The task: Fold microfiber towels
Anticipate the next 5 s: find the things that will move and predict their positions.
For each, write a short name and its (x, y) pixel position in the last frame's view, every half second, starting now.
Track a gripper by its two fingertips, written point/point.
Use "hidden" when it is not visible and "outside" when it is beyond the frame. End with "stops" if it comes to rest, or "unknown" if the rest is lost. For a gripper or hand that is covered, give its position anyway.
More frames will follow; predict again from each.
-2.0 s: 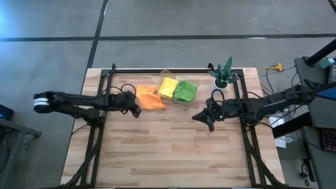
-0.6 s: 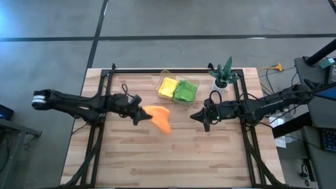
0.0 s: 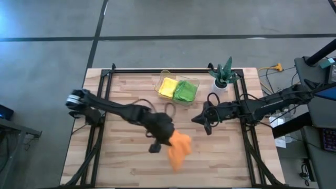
orange microfiber towel: (179, 149) (176, 142) (171, 142) (166, 142) (164, 142) (164, 142) (165, 140) (165, 136) (168, 119) (167, 108) (166, 97)
robot's left gripper: (171, 145)/(171, 145) (170, 140)/(170, 142) (153, 134)/(153, 143) (131, 141)/(133, 148) (128, 140)/(129, 147) (128, 140)/(128, 147) (128, 140)/(128, 147) (132, 141)/(131, 149) (149, 132)/(147, 139) (152, 118)/(150, 123) (159, 106)/(162, 116)
robot's right gripper: (191, 120)/(191, 120) (194, 125)/(194, 125) (192, 128)/(192, 128) (184, 148)/(183, 144) (170, 149)/(169, 143) (172, 155)/(170, 150) (172, 147)/(172, 145) (169, 138)/(169, 138) (166, 111)/(166, 111) (166, 88)/(166, 88) (164, 79)/(164, 79)

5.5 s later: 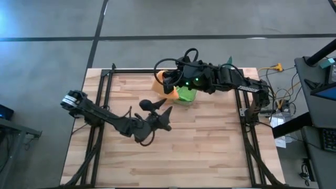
orange microfiber towel: (165, 86) (162, 86) (160, 87) (160, 95) (166, 99) (188, 121) (184, 121) (181, 115) (180, 109) (179, 106) (178, 103)
robot's left gripper: (166, 98)/(172, 105) (161, 87)/(168, 93) (154, 84)/(157, 86) (144, 80)/(144, 80) (144, 90)/(144, 90) (141, 106)/(141, 106) (155, 132)/(155, 133) (164, 121)/(164, 134) (168, 107)/(173, 118) (169, 102)/(175, 113) (169, 101)/(176, 111)
robot's right gripper: (164, 72)/(164, 72) (163, 74)/(163, 74) (166, 74)/(166, 74) (178, 79)/(178, 79) (182, 94)/(182, 94) (187, 111)/(187, 111) (187, 113)/(187, 113) (185, 105)/(185, 105) (182, 97)/(182, 97) (181, 96)/(181, 96) (180, 90)/(180, 90)

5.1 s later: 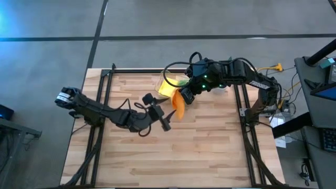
orange microfiber towel: (178, 103) (178, 103) (178, 104) (171, 104) (172, 113) (173, 122) (176, 118) (175, 106) (175, 116) (174, 125) (172, 133)
robot's left gripper: (169, 98)/(176, 109) (171, 96)/(176, 103) (169, 101)/(169, 101) (163, 105)/(164, 106) (162, 136)/(162, 137) (166, 117)/(166, 117) (163, 110)/(163, 111) (163, 99)/(163, 99) (163, 120)/(163, 120) (163, 143)/(163, 144) (164, 142)/(160, 151)
robot's right gripper: (180, 90)/(180, 90) (180, 90)/(180, 90) (181, 88)/(181, 88) (187, 100)/(187, 100) (186, 130)/(186, 130) (184, 118)/(184, 118) (188, 106)/(188, 106) (188, 93)/(188, 93) (189, 114)/(189, 114) (188, 139)/(188, 139) (183, 152)/(183, 152)

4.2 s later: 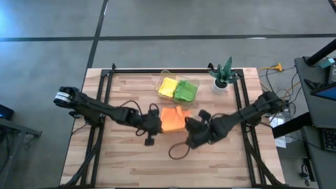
orange microfiber towel: (174, 120) (173, 128) (172, 136) (171, 144) stops
robot's left gripper: (163, 131)/(163, 132) (163, 145)/(162, 147) (164, 138)/(159, 149) (159, 136)/(156, 147) (159, 132)/(158, 142) (160, 133)/(160, 143) (162, 129)/(164, 138) (157, 126)/(161, 130) (154, 120)/(160, 121) (157, 122)/(162, 123) (160, 122)/(160, 122)
robot's right gripper: (189, 125)/(189, 125) (185, 147)/(185, 147) (182, 159)/(182, 159) (179, 168)/(181, 164) (178, 147)/(181, 140) (183, 147)/(185, 139) (183, 136)/(185, 128) (180, 114)/(183, 110) (179, 116)/(182, 113) (181, 127)/(183, 123) (182, 143)/(184, 140)

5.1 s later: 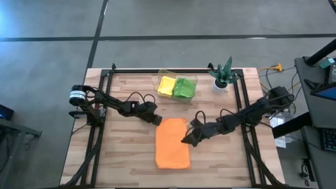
orange microfiber towel: (172, 143) (172, 143) (173, 140) (175, 140) (175, 143) (175, 146) (175, 148) (176, 149) stops
robot's left gripper: (161, 122)/(161, 122) (163, 119)/(163, 119) (166, 117)/(166, 117) (164, 122)/(164, 122) (164, 126)/(164, 126) (165, 139)/(165, 139) (164, 155)/(164, 155) (165, 159)/(165, 159) (164, 159)/(162, 162) (160, 150)/(158, 156) (164, 144)/(164, 147)
robot's right gripper: (181, 141)/(183, 139) (181, 144)/(184, 144) (183, 142)/(186, 142) (183, 140)/(187, 139) (186, 130)/(189, 128) (193, 129)/(196, 127) (193, 133)/(197, 131) (194, 136)/(197, 134) (193, 136)/(196, 134) (187, 140)/(187, 133) (177, 138)/(175, 132)

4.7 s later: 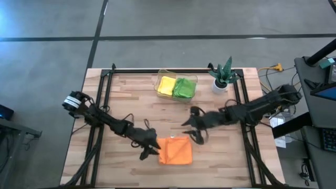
robot's left gripper: (160, 149)/(159, 154) (164, 145)/(164, 147) (162, 147)/(163, 150) (162, 148)/(163, 150) (161, 147)/(162, 150) (161, 147)/(162, 150) (160, 147)/(161, 150) (160, 147)/(161, 149) (160, 147)/(161, 149) (160, 147)/(161, 150) (166, 148)/(165, 152)
robot's right gripper: (183, 132)/(182, 126) (174, 144)/(171, 139) (168, 142)/(166, 138) (170, 141)/(168, 137) (170, 140)/(169, 138) (168, 139)/(168, 139) (173, 140)/(173, 140) (182, 150)/(182, 150) (187, 157)/(187, 157) (192, 161)/(191, 159) (186, 154)/(185, 149)

